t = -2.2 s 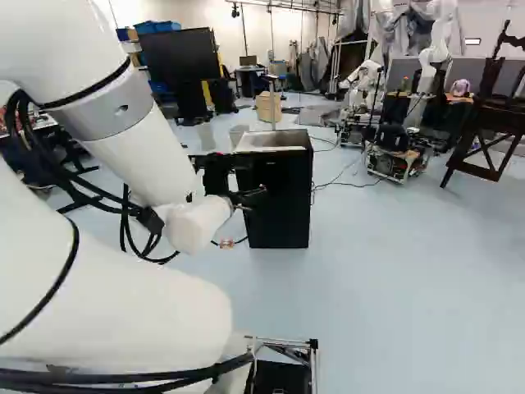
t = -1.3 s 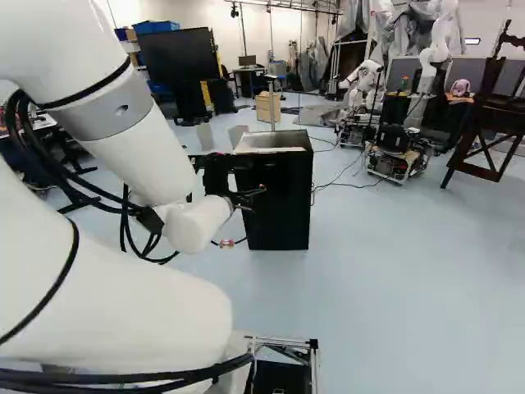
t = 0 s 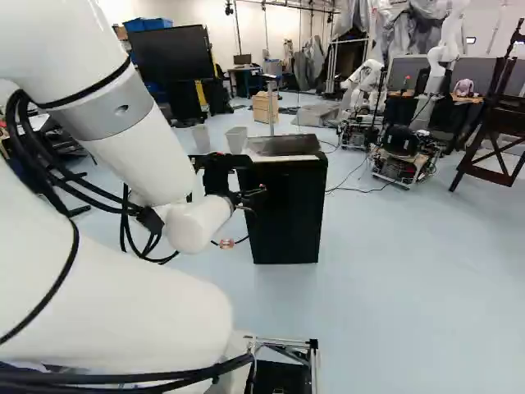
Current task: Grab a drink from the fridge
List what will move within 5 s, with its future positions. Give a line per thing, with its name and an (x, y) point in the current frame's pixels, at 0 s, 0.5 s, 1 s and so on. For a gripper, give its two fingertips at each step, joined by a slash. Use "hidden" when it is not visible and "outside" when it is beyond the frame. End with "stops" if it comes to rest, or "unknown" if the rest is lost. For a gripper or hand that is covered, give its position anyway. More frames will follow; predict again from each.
black mini fridge door: (284, 213) (290, 218) (293, 221) (297, 223) stops
gripper: (220, 184)/(263, 187) (220, 184)/(263, 187) (220, 184)/(263, 187) (220, 184)/(263, 187) (220, 184)/(263, 187) (219, 183)/(262, 187) (217, 180)/(259, 185) (219, 178)/(257, 185) (220, 175)/(255, 185) (224, 175)/(256, 187) (228, 176)/(257, 189)

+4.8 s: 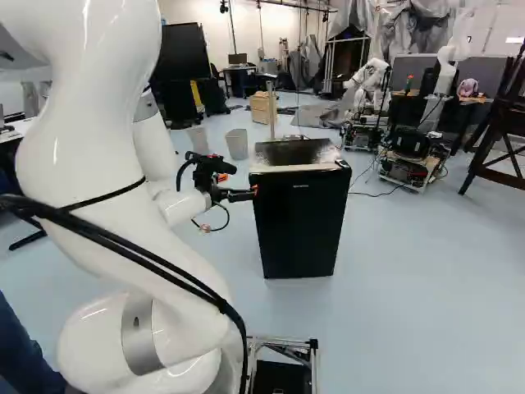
gripper: (226, 176)/(257, 188) (229, 177)/(256, 190) (232, 179)/(255, 193) (234, 179)/(252, 195) (236, 180)/(251, 199) (242, 181)/(252, 203) (245, 180)/(255, 202) (247, 180)/(257, 202) stops

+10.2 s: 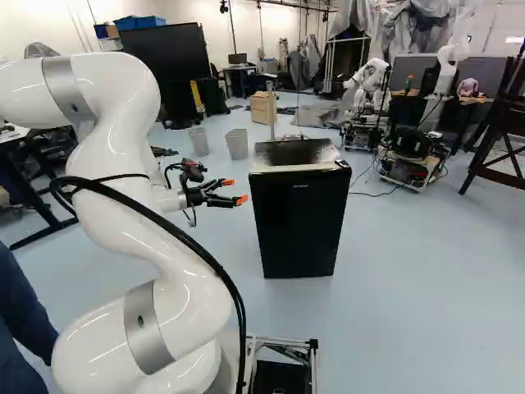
black mini fridge door: (299, 224) (299, 224) (299, 224) (299, 224) (299, 224) (299, 225) (300, 227) (300, 229) (301, 234) (302, 236) (303, 238)
gripper: (235, 181)/(248, 198) (237, 179)/(250, 195) (241, 176)/(253, 194) (245, 176)/(257, 194) (250, 176)/(259, 194) (250, 176)/(260, 194) (250, 179)/(261, 196) (250, 181)/(262, 199) (249, 186)/(262, 203) (249, 189)/(263, 204) (254, 193)/(269, 209)

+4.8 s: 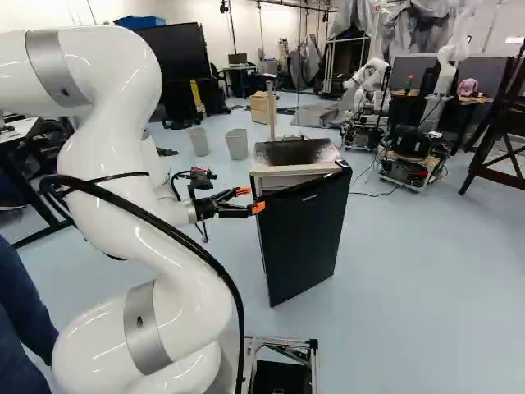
black mini fridge door: (302, 236) (306, 240) (309, 243) (316, 247) (328, 251) (341, 254) (349, 255) (351, 255) (352, 255) (356, 255) (364, 256)
gripper: (250, 190)/(265, 205) (260, 197)/(274, 214) (270, 204)/(283, 222) (282, 210)/(292, 230) (296, 212)/(302, 236) (313, 214)/(313, 242) (330, 216)/(325, 245) (348, 216)/(338, 247) (358, 216)/(347, 248) (366, 215)/(355, 247) (375, 214)/(362, 245)

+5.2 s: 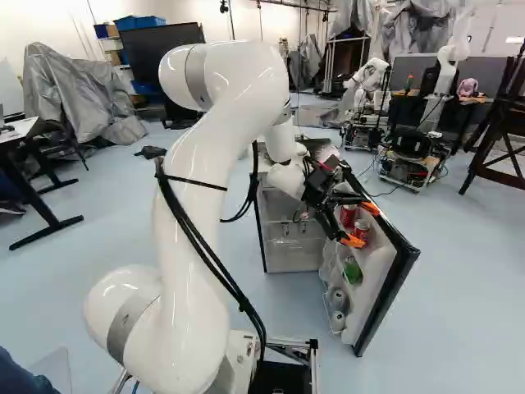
black mini fridge door: (367, 256) (375, 256) (382, 255) stops
gripper: (379, 213)/(365, 245) (393, 212)/(376, 243) (404, 211)/(386, 243) (400, 208)/(388, 240) (388, 197)/(391, 228) (372, 188)/(388, 216) (355, 183)/(378, 205) (337, 181)/(367, 198) (320, 185)/(353, 198) (301, 195)/(337, 204) (289, 201)/(326, 207)

